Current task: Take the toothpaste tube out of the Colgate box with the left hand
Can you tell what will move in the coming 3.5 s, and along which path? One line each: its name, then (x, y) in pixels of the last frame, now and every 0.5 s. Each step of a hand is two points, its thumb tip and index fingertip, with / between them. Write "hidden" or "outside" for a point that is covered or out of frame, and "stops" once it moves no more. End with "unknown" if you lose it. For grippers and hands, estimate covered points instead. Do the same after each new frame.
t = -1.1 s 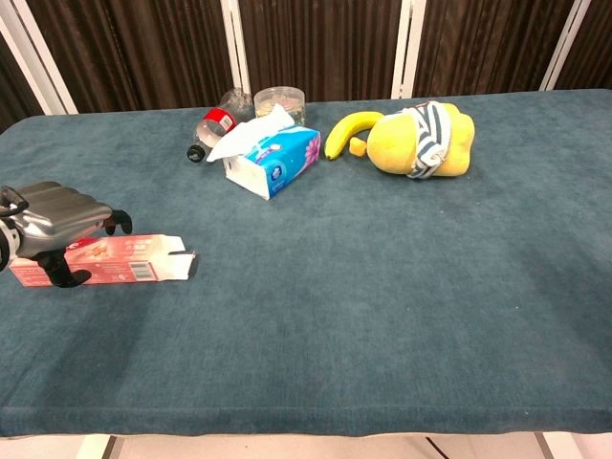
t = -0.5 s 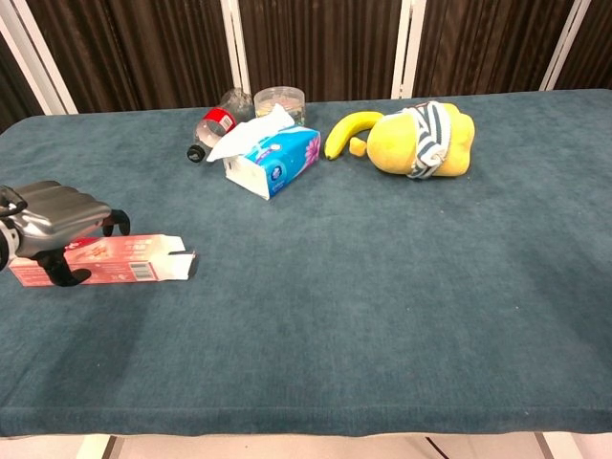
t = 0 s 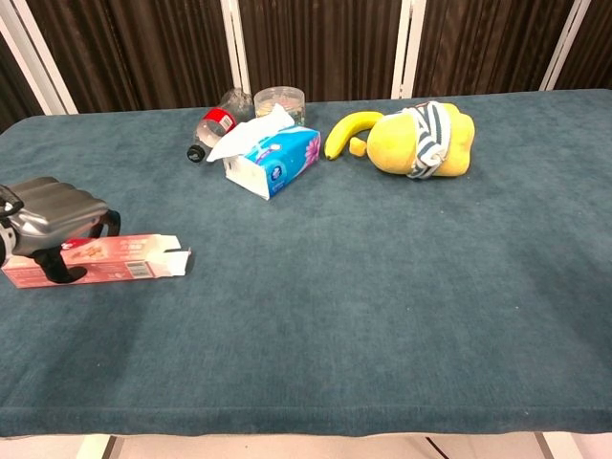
pink Colgate toothpaste box: (94, 260) (60, 226) (19, 192) (16, 135) (17, 123) (37, 246) (46, 291) (44, 294)
Colgate toothpaste tube: hidden hidden hidden (116, 212) (97, 249) (93, 257) stops
left five-fingered robot hand: (84, 272)/(113, 236) (47, 236)/(76, 204) (3, 200)/(32, 172) (0, 149)/(34, 119) (0, 142)/(24, 100) (14, 259)/(56, 215) (21, 284)/(75, 226) (0, 244)/(56, 190)

